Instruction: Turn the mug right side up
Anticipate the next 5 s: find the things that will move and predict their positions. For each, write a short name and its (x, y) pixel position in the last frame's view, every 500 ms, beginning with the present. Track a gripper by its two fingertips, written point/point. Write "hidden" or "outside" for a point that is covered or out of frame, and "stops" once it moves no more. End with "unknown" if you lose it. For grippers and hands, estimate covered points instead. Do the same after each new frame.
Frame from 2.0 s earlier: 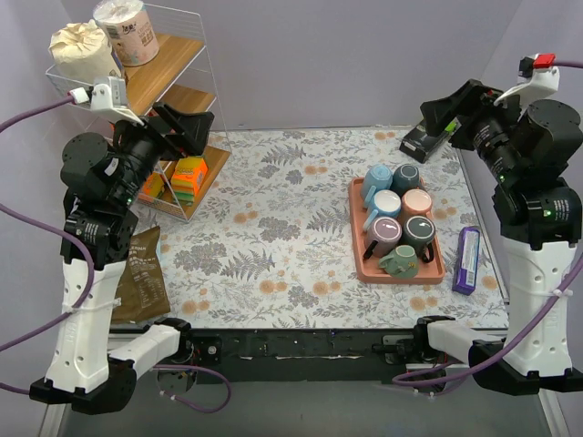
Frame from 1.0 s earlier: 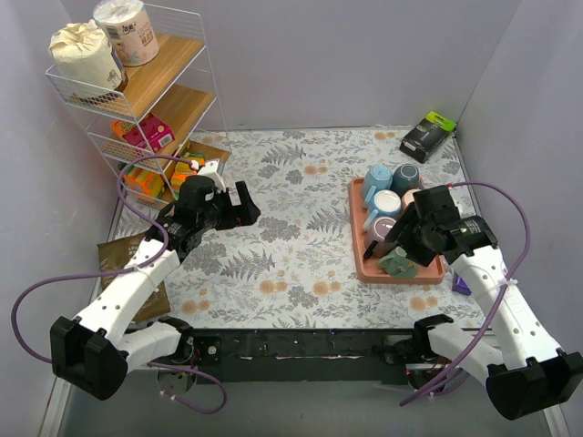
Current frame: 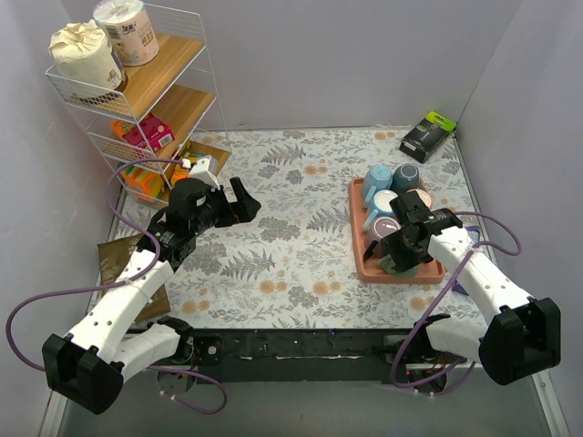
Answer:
light green mug: (400, 261) (400, 261) (401, 262) (402, 257) (391, 232) (337, 176) (309, 164) (300, 160) (300, 159) (300, 158) (302, 162)
robot's left gripper: (231, 208)/(260, 203) (228, 208)/(257, 203) (224, 203)/(254, 197) (224, 199)/(253, 192) (243, 193)/(268, 190) (272, 200)/(287, 200) (283, 190)/(286, 189) (297, 192)/(295, 190) (298, 189)/(297, 189) stops
robot's right gripper: (385, 253)/(394, 267) (384, 253)/(389, 262) (386, 259)/(389, 265) (390, 262)/(390, 262) (388, 237)/(388, 237) (331, 190)/(331, 190) (307, 183)/(307, 183) (298, 183)/(298, 183) (297, 184)/(297, 184) (295, 187)/(295, 187) (294, 194)/(294, 186)

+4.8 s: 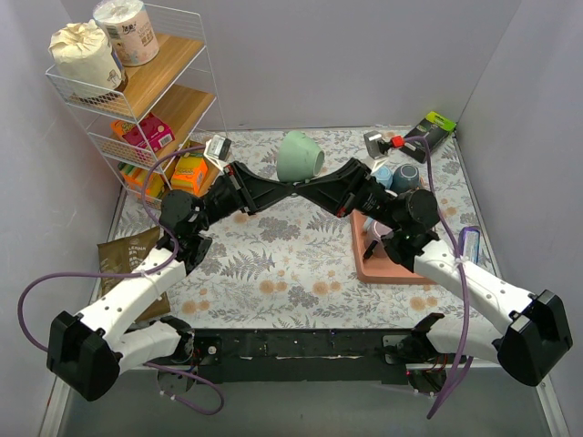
light green mug: (300, 157) (307, 171) (282, 168) (270, 172) (260, 172) (252, 171) stops
robot's left gripper: (296, 186)/(295, 186) (292, 189)/(294, 188) (272, 183)/(275, 182) (260, 185)/(263, 185) (253, 183)/(257, 183) (249, 185)/(252, 185) (239, 188)/(261, 185) (234, 179)/(264, 174) (239, 171)/(269, 168) (239, 175)/(268, 171) (241, 179)/(270, 176)
robot's right gripper: (294, 187)/(294, 186) (292, 200)/(302, 200) (317, 223)/(337, 232) (326, 213)/(348, 225) (338, 190)/(360, 202) (341, 190)/(362, 201) (345, 186)/(369, 199) (352, 193)/(378, 206) (358, 208)/(383, 219) (358, 239)/(383, 250) (365, 243)/(382, 252)

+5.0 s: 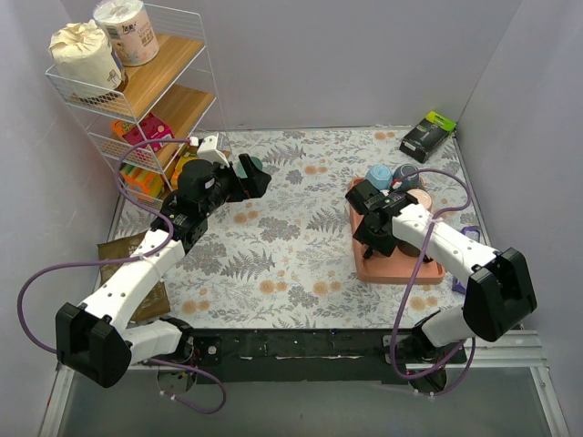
mauve mug with black handle: (383, 237) (383, 237) (383, 235) (373, 214) (347, 158) (325, 132) (313, 130) (316, 133) (318, 138) stops
robot's left gripper: (241, 179)/(270, 176) (241, 180)/(270, 176) (242, 180)/(271, 177) (252, 181)/(279, 179) (292, 174)/(306, 176) (311, 169)/(313, 173) (314, 165)/(312, 166) (315, 167)/(314, 166) (316, 171)/(316, 172) (317, 172)/(317, 172) (317, 167)/(318, 166)
robot's right gripper: (365, 243)/(382, 252) (368, 245)/(378, 251) (373, 249)/(375, 250) (369, 228)/(372, 229) (342, 170)/(344, 172) (320, 145)/(321, 145) (310, 156)/(311, 156) (314, 159)/(315, 159) (317, 164)/(318, 164) (321, 166)/(322, 166) (322, 165)/(327, 165)

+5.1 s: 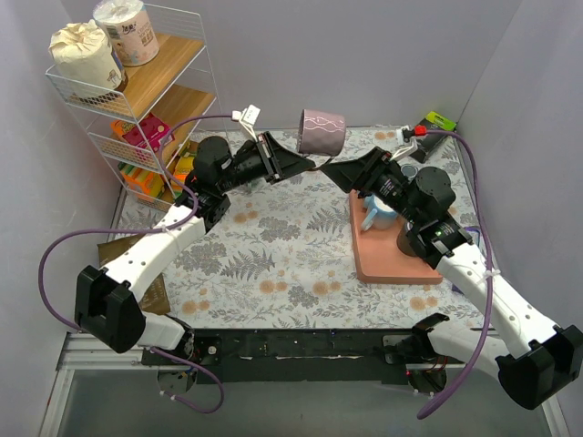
mauve mug with black handle: (322, 135) (308, 140) (294, 154) (288, 161) stops
robot's left gripper: (313, 163)/(315, 162) (300, 164)/(304, 163) (286, 172)/(290, 171) (280, 180)/(284, 180) (277, 179)/(281, 179) (272, 171)/(290, 171) (264, 155)/(295, 153) (263, 165)/(294, 164) (264, 167)/(296, 167) (264, 171)/(295, 171) (264, 174)/(295, 174)
robot's right gripper: (323, 164)/(333, 166) (334, 176)/(352, 185) (355, 180)/(375, 192) (363, 180)/(382, 193) (365, 186)/(384, 199) (373, 194)/(394, 208) (398, 211)/(427, 222) (408, 242)/(440, 241) (411, 246)/(439, 244) (417, 247)/(432, 246) (417, 247)/(428, 247)

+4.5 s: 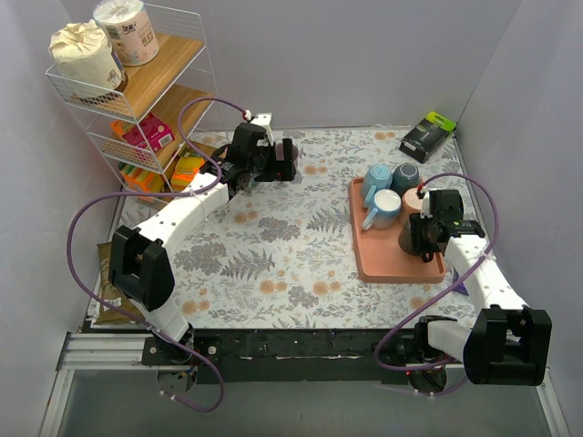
dark grey mug: (416, 238) (414, 237) (411, 236) (402, 221) (388, 189) (371, 159) (354, 141) (347, 142) (351, 142) (339, 141) (319, 144)
robot's left gripper: (264, 171)/(295, 171) (264, 174)/(295, 174) (265, 175)/(296, 175) (272, 177)/(302, 175) (304, 180)/(324, 178) (329, 179)/(335, 173) (342, 182)/(347, 174) (348, 175)/(349, 171) (349, 172)/(349, 170) (335, 168)/(338, 165) (315, 166)/(319, 166)
robot's right gripper: (416, 247)/(432, 246) (417, 247)/(428, 247) (420, 248)/(424, 248) (411, 227)/(414, 227) (387, 203)/(389, 205) (376, 173)/(377, 174) (359, 155)/(359, 157) (352, 161)/(352, 162) (353, 161)/(354, 161) (344, 171)/(352, 177) (353, 182)/(369, 192)

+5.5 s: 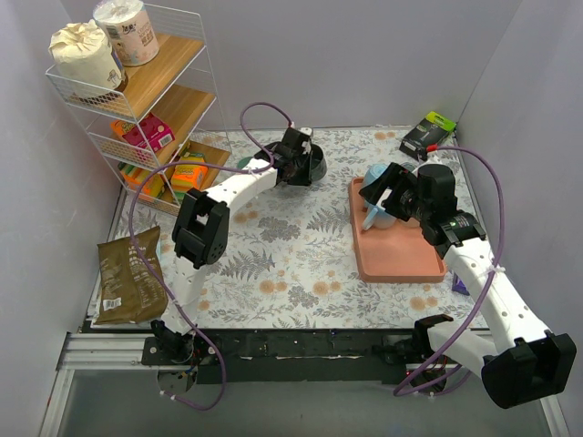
light blue mug with white base: (383, 209) (383, 209) (383, 209) (383, 209) (383, 209) (383, 209) (383, 209) (383, 209) (383, 210) (380, 207) (360, 185)
robot's left gripper: (305, 182)/(310, 183) (307, 182)/(311, 183) (305, 186)/(310, 187) (307, 179)/(317, 181) (304, 170)/(329, 175) (282, 155)/(315, 160) (257, 172)/(289, 173) (254, 171)/(285, 170) (254, 173)/(284, 171) (260, 175)/(289, 172) (282, 174)/(306, 172)
robot's right gripper: (362, 191)/(382, 201) (363, 193)/(383, 203) (362, 197)/(382, 208) (362, 205)/(385, 218) (369, 204)/(395, 217) (362, 212)/(387, 222) (369, 211)/(386, 220) (370, 213)/(381, 220) (372, 219)/(375, 220) (371, 220)/(374, 221) (362, 195)/(365, 197)

